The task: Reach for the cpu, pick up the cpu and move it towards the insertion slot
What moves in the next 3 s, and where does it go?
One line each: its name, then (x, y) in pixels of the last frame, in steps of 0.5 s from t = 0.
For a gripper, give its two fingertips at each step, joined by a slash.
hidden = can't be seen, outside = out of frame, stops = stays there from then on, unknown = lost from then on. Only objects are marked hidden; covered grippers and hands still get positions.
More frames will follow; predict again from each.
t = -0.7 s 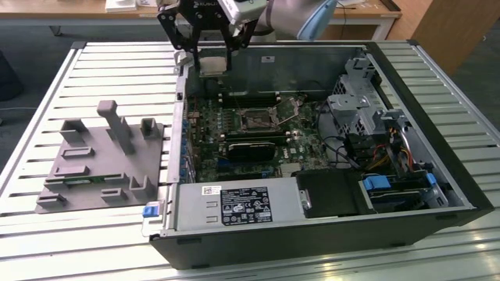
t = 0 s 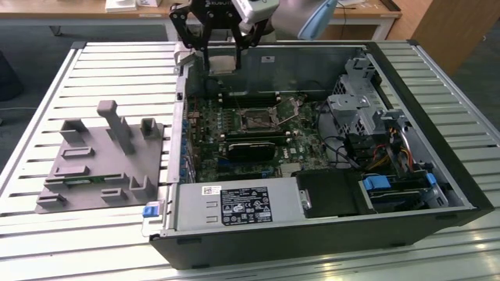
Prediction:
silver CPU chip: (222, 65) (228, 64) (234, 63) (240, 62) (246, 62) (252, 61) (256, 61)
gripper: (236, 67)/(210, 68) (242, 66)/(215, 67) (247, 66)/(221, 66) (253, 65)/(227, 66) (259, 64)/(233, 65) (264, 64)/(239, 65) (269, 63)/(244, 64)

